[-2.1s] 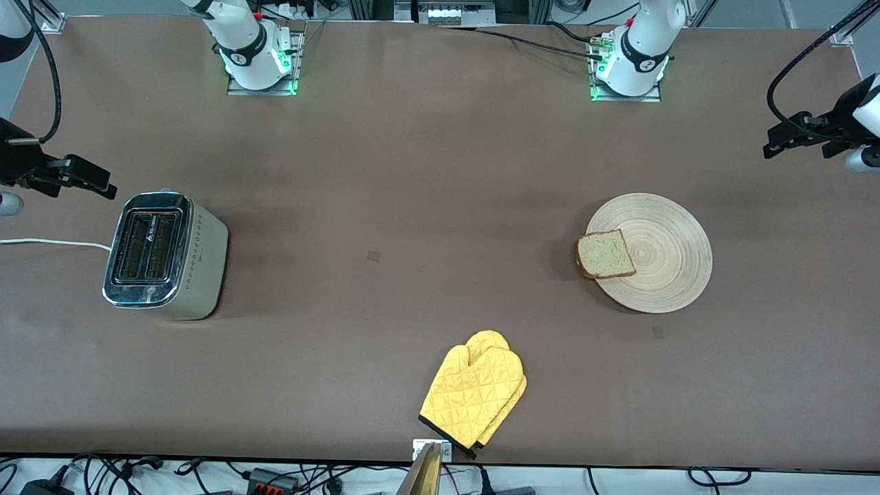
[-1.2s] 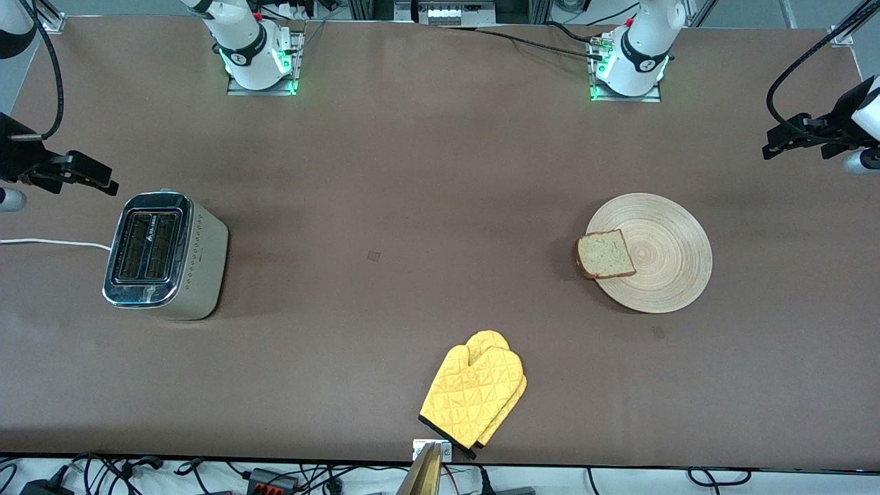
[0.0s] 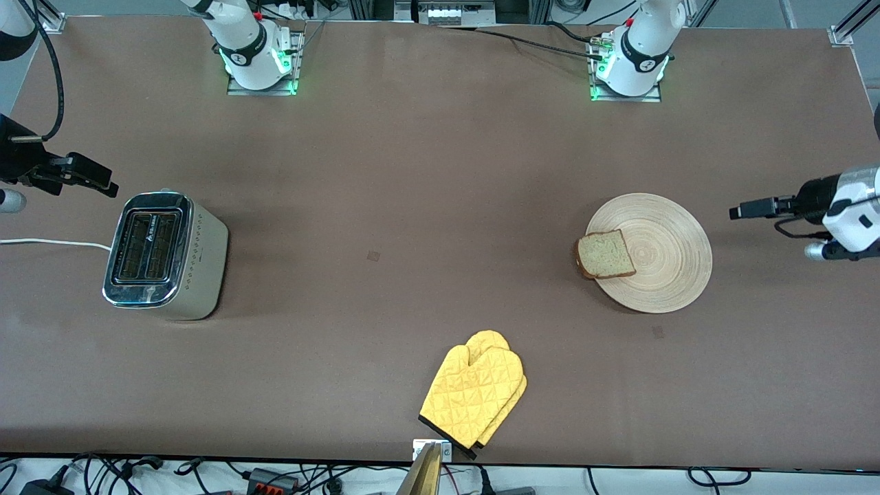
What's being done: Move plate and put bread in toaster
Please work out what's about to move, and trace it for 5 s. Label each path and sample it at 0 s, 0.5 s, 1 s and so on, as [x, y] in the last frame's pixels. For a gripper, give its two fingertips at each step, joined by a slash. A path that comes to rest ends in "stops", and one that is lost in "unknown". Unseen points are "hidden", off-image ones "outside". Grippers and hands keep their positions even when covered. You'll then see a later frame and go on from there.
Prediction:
round wooden plate: [649, 253] [649, 253] [649, 253] [649, 253] [649, 253] [635, 253] [618, 253] [602, 253] [542, 250] [484, 237] [450, 238]
slice of bread: [605, 254] [605, 254] [605, 254] [605, 254] [605, 254] [590, 256] [572, 257] [554, 258] [497, 256] [437, 239] [402, 238]
robot's left gripper: [731, 215]/[768, 213] [725, 233]/[745, 232] [709, 236]/[726, 233] [698, 237]/[714, 235] [688, 240]/[701, 240] [683, 240]/[691, 241] [677, 237]/[679, 237] [648, 235]/[649, 236] [589, 236]/[589, 236] [531, 226]/[532, 227] [499, 230]/[500, 231]

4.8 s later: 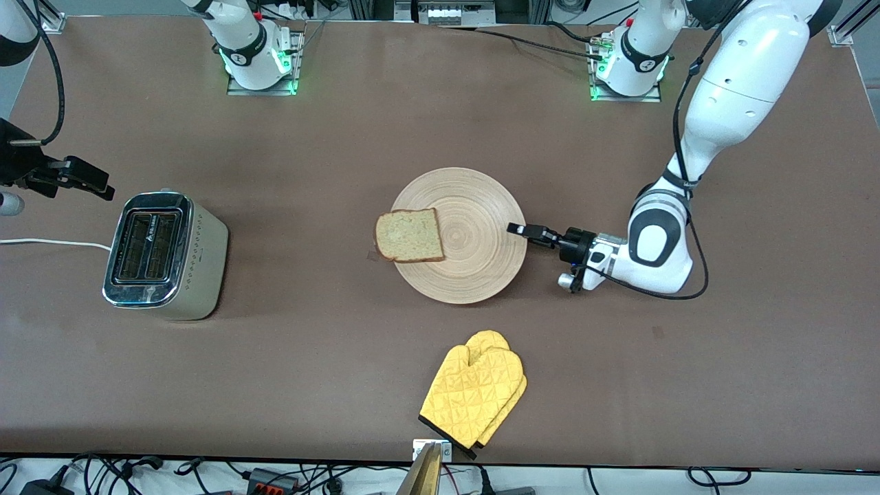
round wooden plate: [458, 235] [433, 243] [416, 245] [412, 242] [411, 251] stops
slice of bread: [410, 235] [386, 245] [369, 247] [365, 244] [367, 255] [370, 256] stops
robot's left gripper: [508, 227]/[509, 228] [484, 239]/[485, 240] [460, 233]/[462, 234] [459, 231]/[460, 232] [457, 237]/[459, 239] [463, 242]/[467, 244] [506, 248]/[510, 251] [565, 244]/[569, 247] [641, 234]/[646, 238] [703, 224]/[715, 230] [751, 203]/[781, 208]
robot's right gripper: [57, 193]/[109, 196] [68, 197]/[120, 199] [141, 232]/[188, 230] [185, 242]/[226, 241] [247, 259]/[286, 255] [251, 263]/[289, 260] [291, 272]/[327, 266] [317, 270]/[342, 266] [330, 267]/[353, 262] [337, 266]/[352, 262] [342, 269]/[345, 268]

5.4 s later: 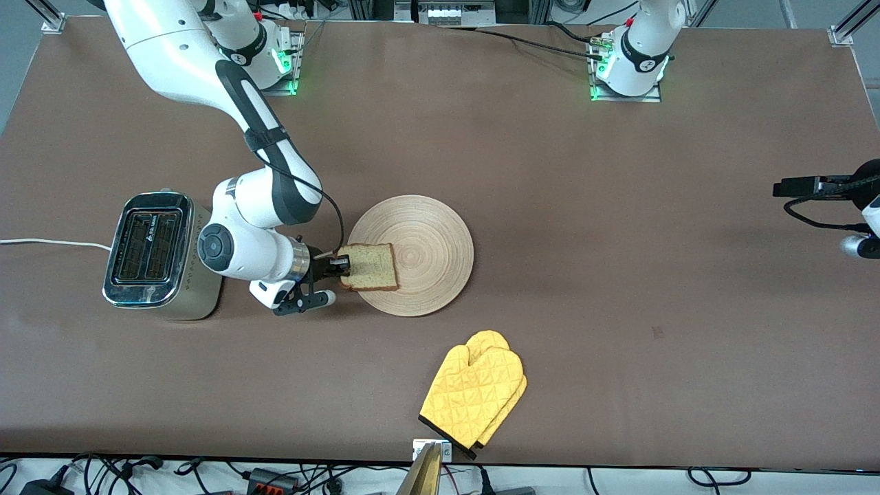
slice of bread: [369, 267] [305, 270] [210, 244] [176, 237] [143, 231] [145, 237] [154, 245] stops
robot's left gripper: [776, 190]/[828, 192] [754, 195]/[811, 197] [729, 171]/[785, 169] [731, 170]/[786, 166] [725, 166]/[780, 163] [725, 165]/[779, 162] [723, 163]/[777, 160] stops
robot's right gripper: [342, 273]/[345, 272] [281, 272]/[284, 271] [178, 243]/[183, 243] [116, 227]/[122, 227] [101, 228]/[107, 228] [114, 242]/[119, 242] [118, 249]/[124, 249] [120, 250]/[129, 250] [104, 247]/[154, 251] [95, 249]/[152, 256] [100, 240]/[147, 249]

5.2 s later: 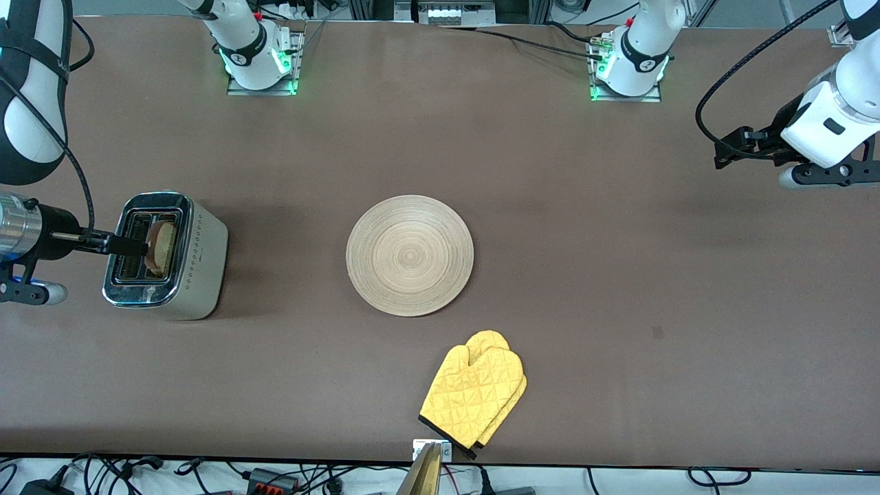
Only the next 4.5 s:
robot's right gripper: [97, 240]/[143, 249] [42, 233]/[93, 240] [47, 218]/[99, 223] [63, 187]/[115, 190] [62, 189]/[113, 192] stops

